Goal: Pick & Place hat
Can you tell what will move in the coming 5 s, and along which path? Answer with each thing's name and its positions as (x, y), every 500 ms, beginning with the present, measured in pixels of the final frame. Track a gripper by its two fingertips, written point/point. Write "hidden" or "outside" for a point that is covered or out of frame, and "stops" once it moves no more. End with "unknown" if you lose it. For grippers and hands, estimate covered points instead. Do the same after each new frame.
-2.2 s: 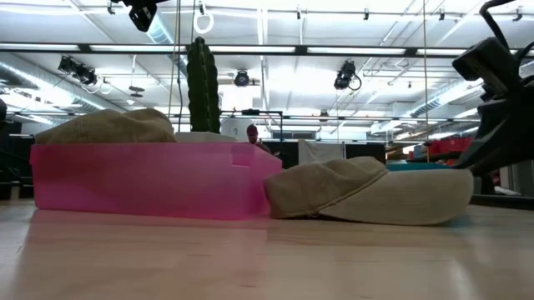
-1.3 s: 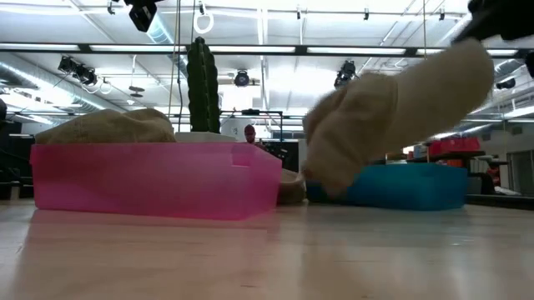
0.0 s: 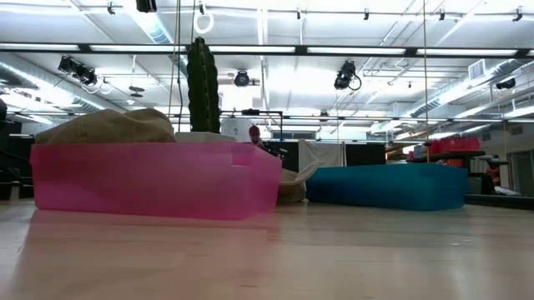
tan baseball cap: hidden hidden hidden hidden hidden hidden hidden (184, 14) (191, 41) (197, 68) (188, 79)

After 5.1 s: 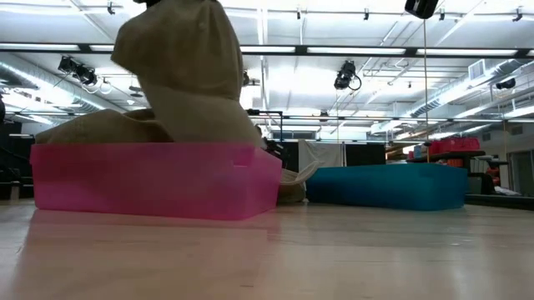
tan baseball cap: (186, 81) (166, 88) (152, 105) (144, 117) (136, 126) (142, 133) (149, 127) (140, 135) (131, 139) (127, 143) (127, 146)
tan baseball cap: (117, 152) (117, 152) (117, 152) (117, 154) (115, 157) (117, 156) (117, 154) (115, 158) (109, 160) (107, 163) (107, 164)
robot's left gripper: (215, 0)/outside (199, 12)/(199, 9) (192, 35)/(193, 32) (166, 64)/(167, 62) (146, 80)/(148, 77) (153, 93)/(155, 92) (174, 77)/(175, 75) (147, 97)/(149, 95) (122, 111)/(127, 109) (114, 138)/(118, 136) (114, 144)/(127, 141)

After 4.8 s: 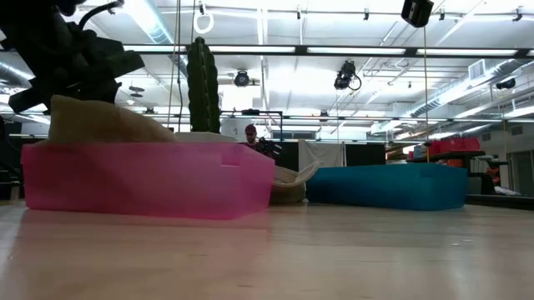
robot's left gripper: (113, 142)/(120, 140) (106, 146)/(134, 137) (115, 118)/(146, 107) (116, 70)/(143, 63) (108, 51)/(130, 43) (113, 54)/(136, 47) (117, 55)/(139, 50) (122, 51)/(141, 49) (125, 48)/(142, 48) (128, 46)/(147, 45) (133, 45)/(153, 41)
robot's right gripper: outside outside outside outside outside/(375, 2) outside/(360, 8) (324, 54)/(340, 80) (303, 87)/(330, 121) (298, 133)/(323, 160) (297, 157)/(319, 182) (299, 169)/(308, 179)

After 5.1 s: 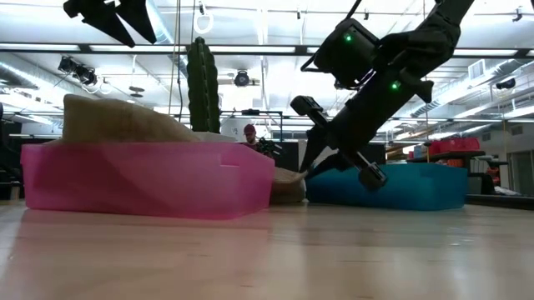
tan baseball cap: (269, 181) (266, 175) (262, 160) (275, 95) hidden hidden hidden hidden hidden hidden hidden
robot's left gripper: (134, 45)/(154, 41) (135, 45)/(155, 39) (136, 45)/(155, 39) (136, 45)/(155, 39) (136, 44)/(156, 39) (147, 22)/(169, 8) outside outside outside outside outside
robot's right gripper: (301, 171)/(306, 177) (295, 162)/(295, 163) (288, 140)/(288, 141) (306, 82)/(307, 82) outside outside outside outside outside outside outside

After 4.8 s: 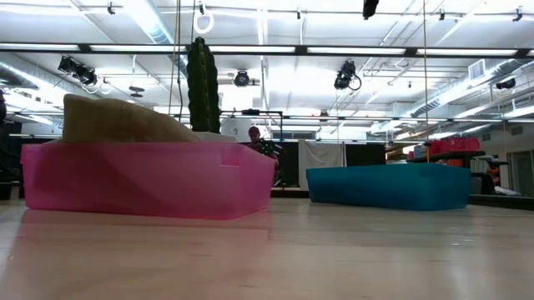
tan baseball cap: hidden hidden hidden hidden hidden hidden hidden (297, 0) (289, 0) (278, 1) (267, 2)
robot's right gripper: outside outside outside outside outside outside outside outside outside outside outside/(374, 27)

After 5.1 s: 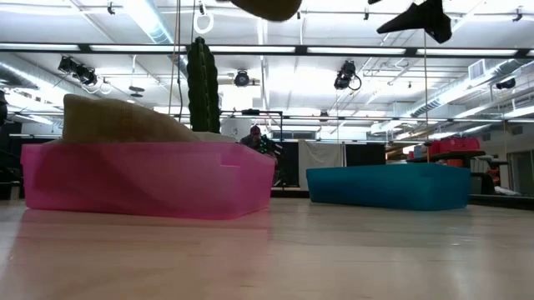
tan baseball cap: (265, 2) (229, 26) (197, 50) (179, 67) (168, 85) (162, 106) (156, 119) (149, 131) (148, 137) (149, 133) (148, 126)
robot's left gripper: outside outside (228, 5)/(228, 4) (221, 11)/(221, 10) (220, 30)/(221, 29) (210, 63)/(211, 62) (176, 93)/(176, 93) (160, 128)/(162, 128) (163, 138)/(166, 138) (160, 135)/(167, 134) (166, 84)/(187, 65)
robot's right gripper: (370, 3)/(378, 30) (373, 13)/(379, 31) (374, 13)/(379, 29) (374, 16)/(379, 32) (374, 16)/(379, 32) (374, 16)/(379, 32) (373, 17)/(379, 33) (370, 22)/(376, 37) (370, 22)/(376, 37) (370, 22)/(376, 38) (370, 16)/(378, 40)

